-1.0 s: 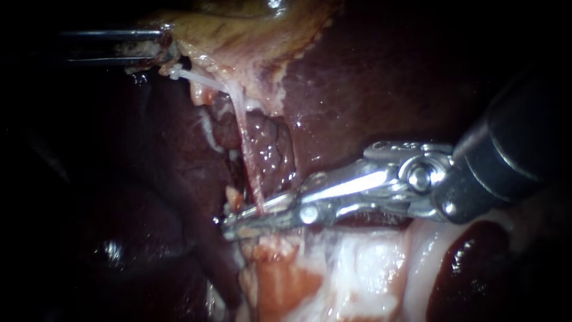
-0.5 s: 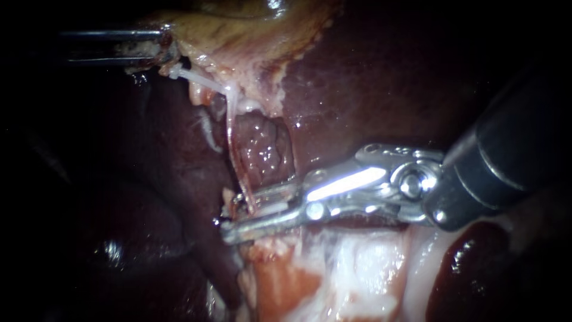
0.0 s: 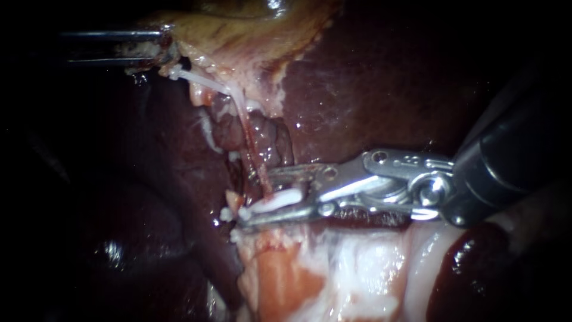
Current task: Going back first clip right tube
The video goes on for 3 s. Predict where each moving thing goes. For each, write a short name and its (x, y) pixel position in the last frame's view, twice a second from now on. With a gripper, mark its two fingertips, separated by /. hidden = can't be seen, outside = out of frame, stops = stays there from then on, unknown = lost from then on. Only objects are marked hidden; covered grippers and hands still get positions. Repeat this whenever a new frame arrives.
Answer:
white plastic clip: (270, 204) (288, 210) (265, 211) (262, 211) (266, 213) (273, 222) (278, 228)
white plastic clip: (201, 81) (201, 82) (201, 81) (201, 81) (207, 86) (224, 101) (237, 114)
yellow-green gallbladder: (253, 38) (253, 38) (253, 38) (253, 38) (257, 41) (268, 47) (275, 50)
thin pink-red tube: (253, 155) (263, 158) (253, 157) (251, 158) (255, 161) (269, 169) (279, 176)
left gripper: (172, 36)/(173, 59) (171, 37)/(173, 60) (171, 37)/(173, 60) (171, 37)/(173, 60) (177, 43)/(179, 65) (199, 58)/(199, 80) (217, 70)/(217, 90)
right gripper: (253, 179)/(241, 224) (273, 182)/(272, 239) (275, 167)/(273, 220) (285, 144)/(281, 199) (344, 141)/(342, 197) (358, 147)/(358, 204) (358, 147)/(357, 205)

